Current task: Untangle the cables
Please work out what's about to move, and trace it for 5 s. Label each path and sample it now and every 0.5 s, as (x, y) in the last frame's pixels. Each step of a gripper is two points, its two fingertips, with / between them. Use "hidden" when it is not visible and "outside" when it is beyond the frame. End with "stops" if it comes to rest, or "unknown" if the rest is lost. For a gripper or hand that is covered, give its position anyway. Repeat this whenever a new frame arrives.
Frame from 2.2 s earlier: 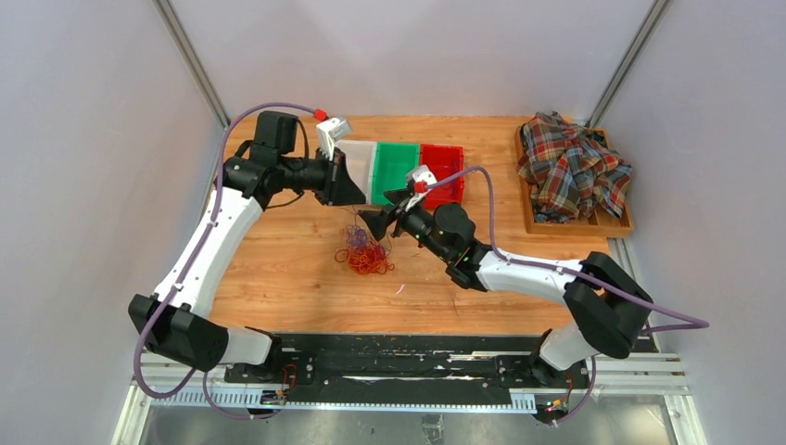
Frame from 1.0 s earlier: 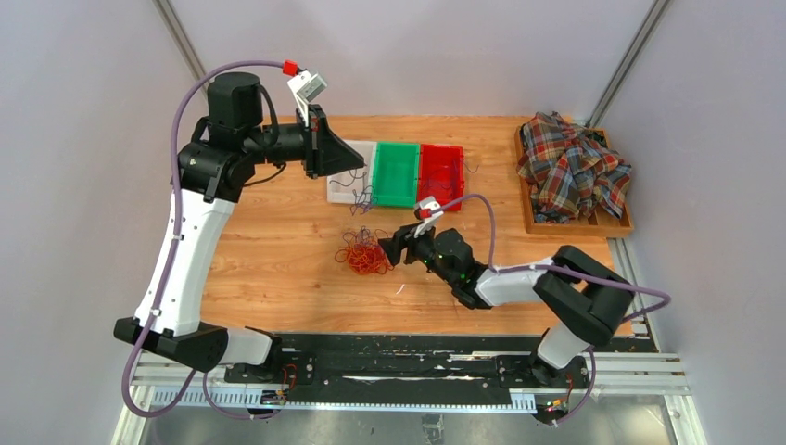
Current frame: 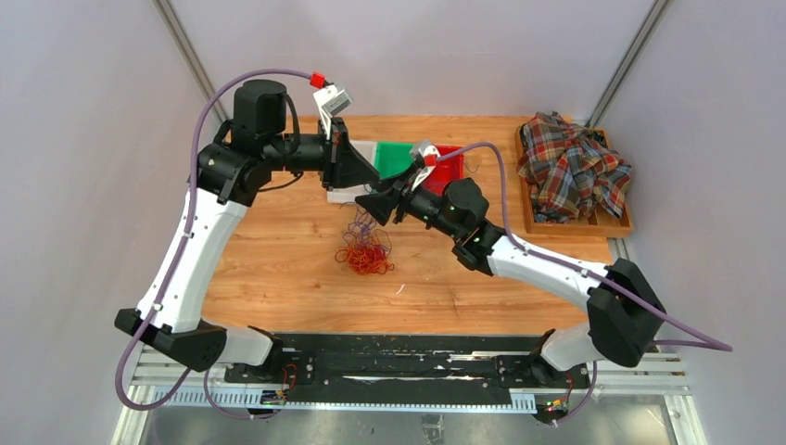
purple cable: (361, 225) (367, 184) (373, 148) (398, 217) (391, 208) (382, 197) (392, 189) (407, 180) (444, 171) (438, 184) (438, 186)
robot's left gripper: (380, 177)/(380, 177) (393, 165)/(393, 165) (385, 130)/(385, 131) (387, 132)/(387, 132) (391, 143)/(392, 143) (392, 145)/(392, 145) (394, 139)/(394, 139) (423, 114)/(423, 114) (447, 112)/(447, 112) (451, 130)/(451, 130) (464, 148)/(464, 148)
robot's right gripper: (357, 197)/(369, 184) (350, 211)/(360, 200) (362, 238)/(372, 231) (367, 237)/(384, 226) (373, 197)/(382, 189) (378, 195)/(385, 191) (410, 212)/(417, 210) (430, 230)/(451, 226) (462, 235)/(485, 234) (478, 239)/(503, 240) (481, 234)/(507, 237)

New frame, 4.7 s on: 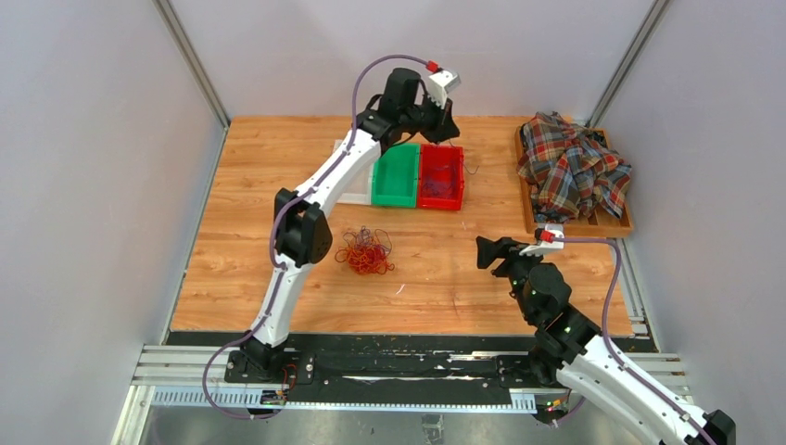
purple cable: (365, 240) (365, 240) (365, 240) (365, 240) (365, 240) (365, 240) (365, 240) (365, 240) (364, 232) (365, 216) (366, 196)
robot's left gripper: (459, 134)/(459, 134) (454, 164)/(454, 164) (442, 164)/(443, 165) (425, 155)/(441, 171) (372, 160)/(391, 185) (335, 228)/(346, 242) (343, 239)/(353, 243) (350, 232)/(352, 233) (352, 205)/(352, 205) (357, 181)/(357, 181) (356, 143)/(356, 143)
robot's right gripper: (480, 236)/(506, 238) (481, 232)/(509, 234) (482, 229)/(510, 230) (480, 217)/(509, 218) (469, 253)/(500, 247) (450, 253)/(470, 247) (447, 245)/(465, 240) (448, 241)/(464, 237) (425, 233)/(449, 224) (364, 220)/(386, 195) (350, 207)/(371, 187)

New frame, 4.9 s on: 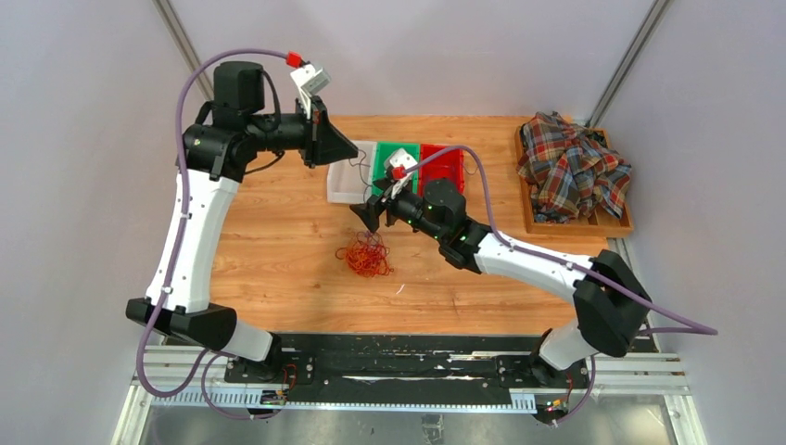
purple cable: (367, 203) (361, 174) (318, 153) (257, 138) (199, 122) (309, 80) (382, 108) (427, 98) (434, 105) (441, 112) (445, 124)
tangle of red cables: (365, 257) (367, 261) (373, 264) (381, 265) (389, 266) stops
orange cable: (365, 256) (365, 259) (370, 261) (377, 261) (384, 262) stops
robot's left gripper: (358, 152)/(358, 152) (341, 101)/(341, 101) (319, 45)/(319, 45) outside outside outside (376, 58)/(376, 58) (416, 22)/(416, 22) (426, 5)/(426, 5) (437, 17)/(437, 17) (451, 38)/(451, 38)
robot's right gripper: (351, 206)/(372, 184) (348, 209)/(366, 194) (353, 235)/(370, 220) (358, 252)/(377, 239) (361, 254)/(379, 243) (355, 238)/(378, 222) (384, 193)/(410, 181) (424, 217)/(451, 210) (451, 242)/(477, 242) (461, 242)/(486, 244) (476, 245)/(501, 249)

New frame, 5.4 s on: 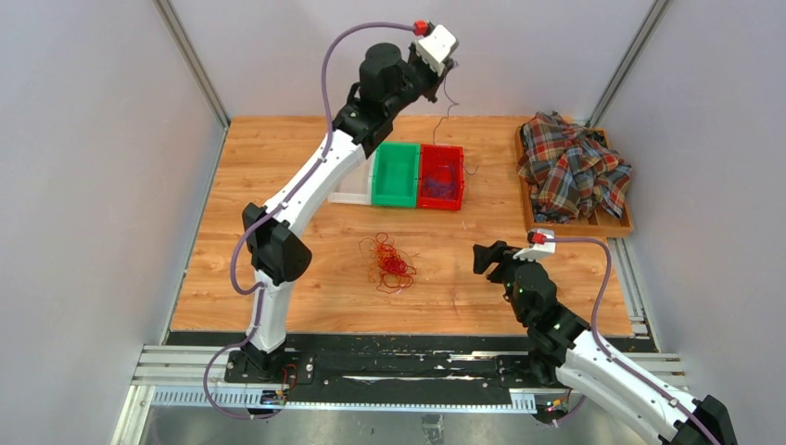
purple cable: (442, 138) (446, 164) (444, 171) (442, 179) stops
tangle of red cables: (391, 264) (391, 264) (391, 264) (391, 264) (391, 264) (391, 264) (391, 264) (391, 264) (391, 264) (390, 260) (362, 249)
orange cable: (384, 261) (384, 261) (384, 261) (384, 261) (384, 261) (384, 261) (384, 261) (384, 261) (384, 257) (379, 244) (360, 237)
robot's left gripper: (453, 63)/(453, 63) (450, 108)/(450, 108) (449, 150)/(449, 150) (441, 175)/(441, 175) (433, 163)/(440, 177) (424, 135)/(438, 167) (354, 182)/(368, 211) (358, 226)/(366, 248) (365, 237)/(366, 239) (366, 213)/(366, 213) (365, 203)/(365, 203)
robot's right gripper: (477, 245)/(501, 249) (481, 243)/(505, 248) (481, 244)/(505, 249) (480, 245)/(506, 249) (480, 240)/(506, 244) (481, 234)/(508, 237) (462, 235)/(492, 235) (449, 239)/(476, 236) (442, 241)/(467, 236) (404, 231)/(429, 218) (367, 219)/(391, 199)

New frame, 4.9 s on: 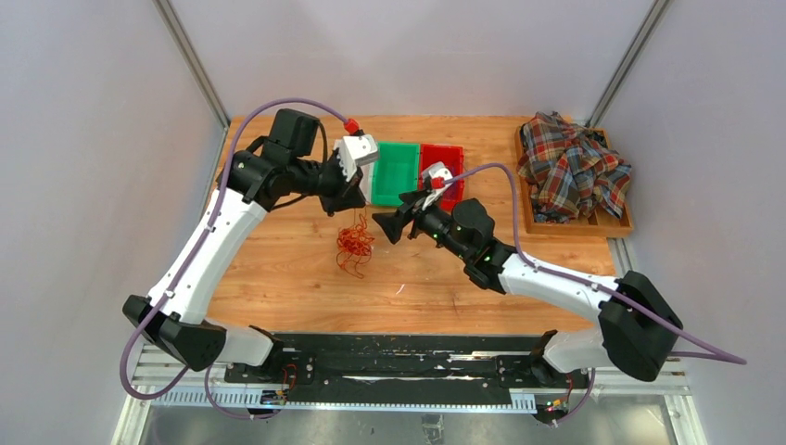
tangle of red cables: (355, 246) (383, 260) (363, 243) (375, 251) (378, 256) (381, 260) stops
orange cable: (356, 235) (374, 242) (363, 222) (357, 177) (352, 171) (347, 164) (345, 159) (363, 166) (382, 172) (394, 178) (395, 183)
robot's left gripper: (365, 204)/(365, 204) (364, 201)/(364, 201) (366, 186)/(366, 186) (353, 119)/(353, 119) (294, 28)/(294, 28) (302, 37)/(302, 37) (339, 94)/(339, 95) (365, 94)/(365, 94) (387, 104)/(387, 104) (392, 130)/(392, 130) (398, 159)/(398, 159)
robot's right gripper: (373, 215)/(397, 196) (360, 216)/(381, 198) (351, 212)/(371, 198) (354, 238)/(374, 225) (362, 248)/(380, 238) (362, 249)/(386, 236) (382, 219)/(409, 208) (423, 210)/(446, 207) (438, 211)/(461, 209) (448, 212)/(471, 211) (451, 213)/(474, 213)

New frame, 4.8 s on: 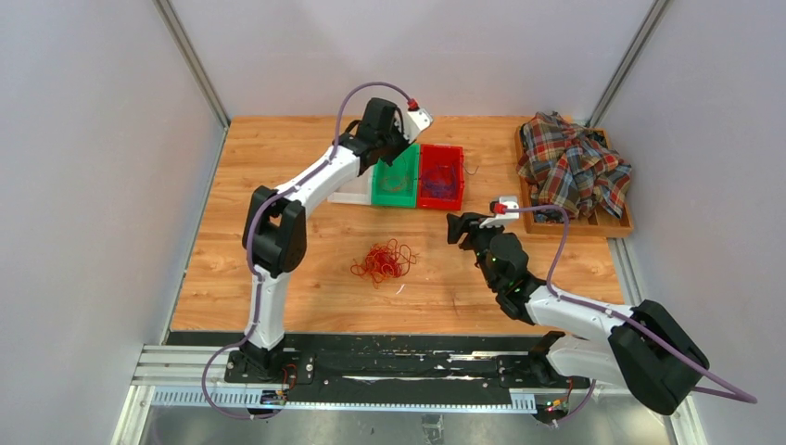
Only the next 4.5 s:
tangle of red cables: (383, 262) (383, 262) (383, 262) (383, 262) (383, 262) (383, 262) (385, 259) (386, 244) stops
robot's left gripper: (397, 148)/(397, 148) (393, 166)/(400, 174) (391, 135)/(411, 160) (376, 205)/(384, 225) (388, 238)/(390, 254) (396, 241)/(394, 257) (394, 247)/(394, 247) (388, 221)/(388, 221) (387, 218)/(387, 218) (394, 211)/(394, 211)
robot's right gripper: (450, 213)/(472, 212) (454, 212)/(476, 212) (453, 216)/(476, 214) (448, 225)/(471, 223) (444, 234)/(464, 231) (447, 235)/(466, 232) (448, 235)/(466, 232) (421, 235)/(447, 223) (392, 216)/(417, 199) (382, 211)/(406, 197)

